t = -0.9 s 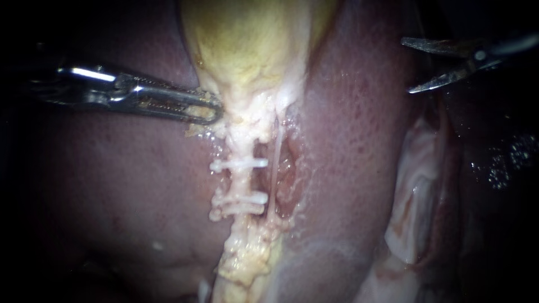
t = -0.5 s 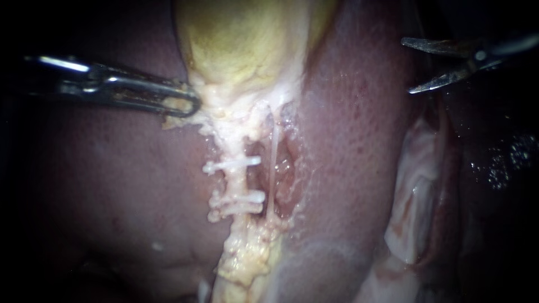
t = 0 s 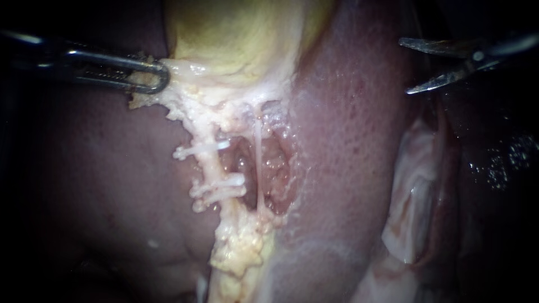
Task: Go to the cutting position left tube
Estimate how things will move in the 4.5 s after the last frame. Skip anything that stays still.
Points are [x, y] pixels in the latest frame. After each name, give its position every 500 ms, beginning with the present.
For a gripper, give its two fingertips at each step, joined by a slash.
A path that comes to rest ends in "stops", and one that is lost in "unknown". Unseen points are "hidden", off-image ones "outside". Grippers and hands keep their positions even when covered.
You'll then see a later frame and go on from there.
pale duct with white clips: [211, 163] [211, 163] [211, 163] [211, 163] [211, 163] [210, 163] [209, 164] [207, 166] [201, 169] [200, 169]
right gripper: [399, 41]/[406, 92] [353, 71]/[360, 124] [289, 117]/[294, 165] [256, 142]/[262, 187] [231, 154]/[237, 198] [208, 158]/[210, 201] [183, 158]/[184, 200] [165, 155]/[168, 197] [151, 157]/[153, 200] [148, 157]/[151, 200]

